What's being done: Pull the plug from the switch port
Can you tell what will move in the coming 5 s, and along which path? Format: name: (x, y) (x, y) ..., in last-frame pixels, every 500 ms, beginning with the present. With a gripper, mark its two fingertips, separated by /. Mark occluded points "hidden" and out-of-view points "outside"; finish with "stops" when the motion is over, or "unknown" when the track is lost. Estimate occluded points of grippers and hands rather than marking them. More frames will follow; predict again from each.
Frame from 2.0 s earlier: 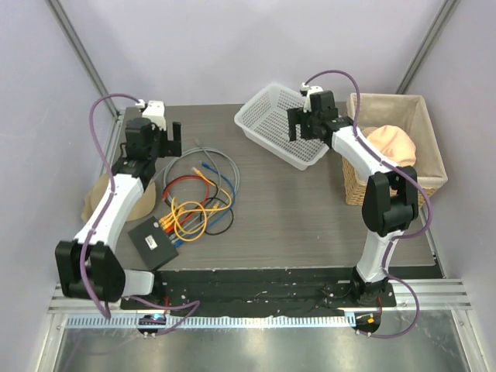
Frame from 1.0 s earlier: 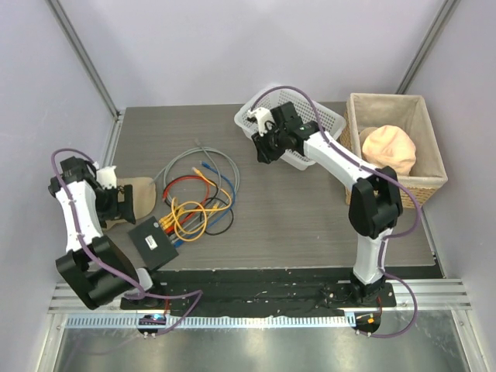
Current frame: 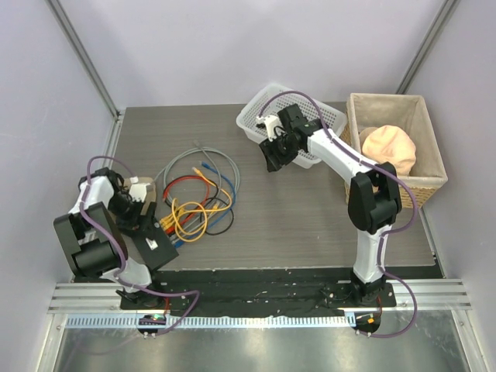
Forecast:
black network switch: (153, 243) (162, 238) (174, 231) (188, 221) (188, 221) (188, 221) (195, 224) (200, 224) stops
yellow ethernet cables: (195, 211) (203, 209) (216, 205) (231, 198) (231, 198) (231, 199) (242, 217) (246, 220) (246, 220) (246, 220) (246, 213)
red ethernet cable: (188, 202) (195, 199) (205, 196) (221, 188) (221, 188) (221, 188) (236, 199) (243, 200) (243, 200) (243, 200) (243, 193)
blue ethernet cable: (212, 205) (219, 204) (230, 200) (244, 192) (244, 192) (244, 193) (256, 209) (260, 211) (260, 211) (260, 211) (261, 204)
grey ethernet cable: (201, 183) (206, 182) (215, 179) (229, 172) (229, 172) (230, 173) (247, 188) (256, 191) (256, 191) (256, 191) (259, 185)
black ethernet cable: (211, 209) (218, 207) (229, 204) (244, 197) (244, 197) (245, 199) (255, 219) (258, 222) (258, 222) (258, 222) (257, 213)
robot's left gripper: (134, 237)/(154, 238) (138, 244)/(157, 246) (154, 231)/(171, 232) (166, 208)/(183, 209) (163, 200)/(183, 194) (166, 212)/(185, 202) (183, 202)/(202, 196) (167, 196)/(188, 189) (181, 192)/(182, 191) (190, 211)/(191, 211) (184, 213)/(185, 213)
robot's right gripper: (269, 170)/(278, 163) (270, 175)/(280, 167) (271, 178)/(281, 170) (269, 178)/(278, 169) (240, 160)/(247, 152) (242, 188)/(249, 180) (255, 213)/(262, 205) (249, 188)/(257, 176) (240, 184)/(240, 183) (238, 189)/(239, 189) (249, 174)/(250, 173)

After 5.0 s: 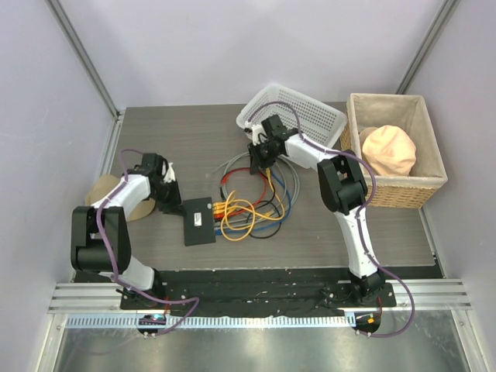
robot's left gripper: (184, 213)/(185, 213) (176, 209)/(192, 203) (179, 213)/(192, 207) (179, 219)/(192, 213) stops
robot's right gripper: (250, 173)/(251, 173) (224, 159)/(227, 157) (212, 187)/(215, 185) (218, 200)/(222, 196) (216, 204)/(221, 201) (215, 205)/(219, 202) (214, 204)/(218, 202) (216, 199)/(223, 197) (223, 193)/(230, 191) (216, 196)/(221, 194) (208, 187)/(214, 186)

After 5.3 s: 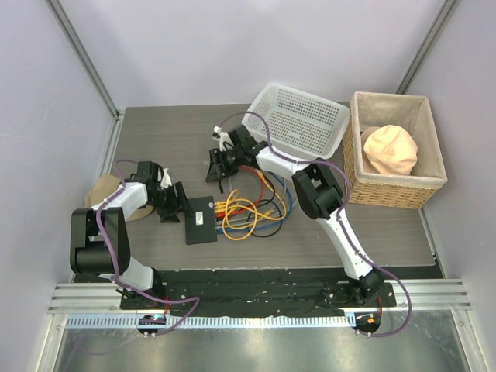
yellow ethernet cables: (247, 211) (247, 211) (247, 211) (247, 211) (247, 211) (247, 211) (247, 212) (248, 215) (250, 219) (252, 218) (255, 218)
robot's left gripper: (179, 220)/(193, 213) (179, 221)/(193, 214) (181, 222)/(195, 215) (181, 222)/(195, 215) (181, 222)/(195, 215) (181, 222)/(195, 215) (181, 222)/(195, 215) (181, 222)/(195, 215) (186, 220)/(192, 217) (190, 215)/(190, 215) (193, 213)/(193, 212)
robot's right gripper: (209, 181)/(217, 179) (232, 167)/(239, 165) (215, 193)/(219, 191) (215, 200)/(219, 197) (215, 204)/(218, 201) (216, 205)/(218, 203) (215, 206)/(217, 204) (216, 210)/(216, 210) (218, 212)/(218, 212) (221, 210)/(221, 210) (226, 207)/(226, 207)

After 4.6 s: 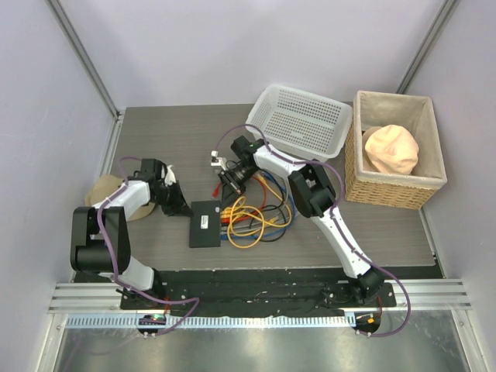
black network switch: (205, 224) (208, 223) (211, 220) (213, 219) (216, 221) (223, 219) (223, 219) (223, 220) (226, 227) (224, 221) (226, 214)
yellow ethernet cables: (253, 218) (256, 218) (258, 215) (260, 214) (263, 219) (270, 218) (270, 218) (270, 218) (274, 222) (274, 219) (275, 214)
red ethernet cable: (242, 198) (245, 198) (247, 195) (249, 195) (253, 198) (259, 196) (260, 196) (260, 197) (261, 202) (261, 196) (261, 190)
blue ethernet cable: (266, 208) (268, 208) (271, 205) (272, 204) (275, 208) (282, 209) (282, 209) (282, 210) (284, 214) (285, 210) (286, 206)
grey ethernet cable: (267, 189) (268, 189) (270, 187) (271, 187) (273, 189) (274, 190) (274, 190) (274, 190) (276, 194) (276, 192) (276, 189)
black ethernet cable: (264, 216) (267, 218) (270, 216) (272, 215) (275, 219) (281, 215) (281, 215) (281, 215) (284, 218) (282, 213) (283, 209)
robot's left gripper: (191, 214)/(191, 214) (194, 212)/(194, 212) (195, 209)/(196, 209) (198, 208)/(198, 208) (202, 208)/(202, 208) (196, 201)/(212, 197) (206, 201)/(220, 199) (206, 206)/(220, 203) (206, 206)/(220, 202) (207, 201)/(221, 200) (220, 199)/(222, 198)
robot's right gripper: (223, 209)/(223, 209) (228, 208)/(228, 208) (230, 203)/(230, 203) (233, 204)/(233, 204) (238, 207)/(238, 207) (243, 200)/(243, 200) (243, 201)/(245, 198) (243, 207)/(244, 203) (248, 216)/(248, 215) (245, 201)/(245, 200) (245, 197)/(246, 195)

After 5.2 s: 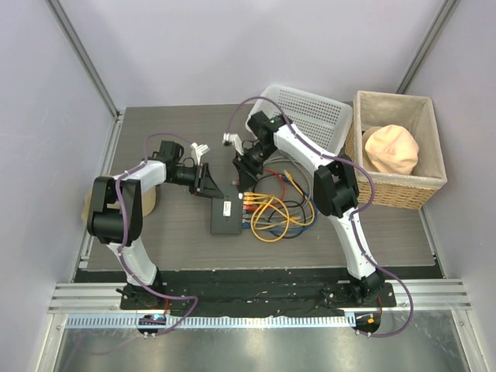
black network switch: (227, 212) (208, 158) (205, 210) (201, 223) (196, 227) (197, 232) (199, 238) (199, 230) (199, 225) (200, 227) (201, 230)
yellow ethernet cables: (276, 213) (251, 172) (248, 209) (248, 214) (245, 216) (245, 218) stops
red ethernet cable: (261, 189) (248, 158) (245, 182) (249, 220) (243, 229) (244, 235) (244, 240) (245, 240) (245, 239) (247, 242) (247, 244)
blue ethernet cable: (287, 205) (258, 181) (266, 196) (264, 195) (261, 194) (261, 194) (263, 195) stops
grey ethernet cable: (277, 188) (270, 181) stops
black ethernet cable: (284, 208) (260, 178) (254, 184) (254, 186) (254, 188) (254, 189) (252, 192) (254, 191) (256, 191) (255, 192) (254, 195)
robot's left gripper: (220, 195)/(223, 195) (210, 141)/(213, 145) (212, 208)/(211, 216) (212, 228)/(202, 253) (184, 187)/(193, 218) (198, 229)/(198, 229) (196, 246)/(196, 246) (207, 214)/(207, 215) (190, 198)/(192, 199) (189, 226)/(193, 226) (185, 239)/(191, 238)
robot's right gripper: (241, 190)/(243, 184) (260, 95)/(267, 94) (254, 106)/(260, 107) (255, 129)/(262, 132) (222, 150)/(228, 145) (219, 166)/(225, 161) (224, 179)/(231, 176) (248, 175)/(257, 174) (220, 173)/(226, 170) (214, 192)/(220, 191) (213, 206)/(219, 204)

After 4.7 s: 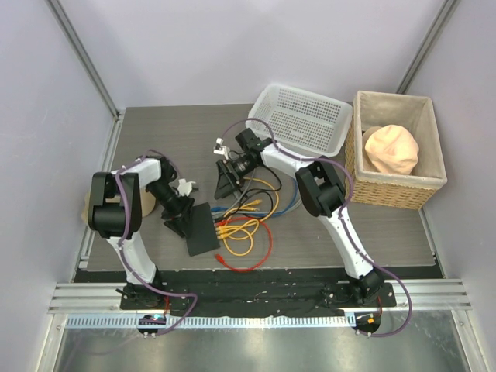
black network switch: (201, 229) (201, 230) (201, 231) (200, 231) (200, 231) (203, 231) (205, 228) (207, 228) (209, 228) (213, 223) (215, 220)
yellow ethernet cables: (246, 221) (246, 221) (246, 222) (245, 222) (245, 222) (248, 225) (250, 223) (251, 222) (254, 226) (257, 223) (259, 222)
blue ethernet cable: (265, 196) (265, 197) (265, 197) (265, 197) (264, 198) (267, 200) (269, 200) (271, 201) (275, 204) (278, 206) (280, 208)
grey ethernet cable: (268, 183) (268, 182) (268, 182) (268, 182) (267, 182) (269, 184) (271, 183) (273, 183) (276, 186) (279, 186) (281, 185)
black ethernet cable: (254, 193) (254, 196) (253, 198) (253, 198) (253, 199) (255, 201) (257, 200) (259, 200) (262, 203) (266, 197) (268, 196)
robot's left gripper: (185, 236)/(191, 235) (184, 240)/(190, 238) (183, 239)/(189, 237) (183, 238)/(188, 237) (183, 238)/(188, 236) (184, 237)/(190, 235) (187, 235)/(193, 233) (188, 235)/(194, 232) (190, 234)/(196, 231) (194, 229)/(199, 226) (204, 200)/(204, 200)
robot's right gripper: (215, 199)/(221, 198) (210, 209)/(214, 208) (211, 213)/(214, 213) (211, 214)/(213, 214) (214, 214)/(215, 214) (218, 213)/(219, 213) (221, 212)/(222, 212) (223, 211)/(224, 211) (226, 212)/(227, 211) (232, 207)/(233, 206) (236, 206)/(237, 206)

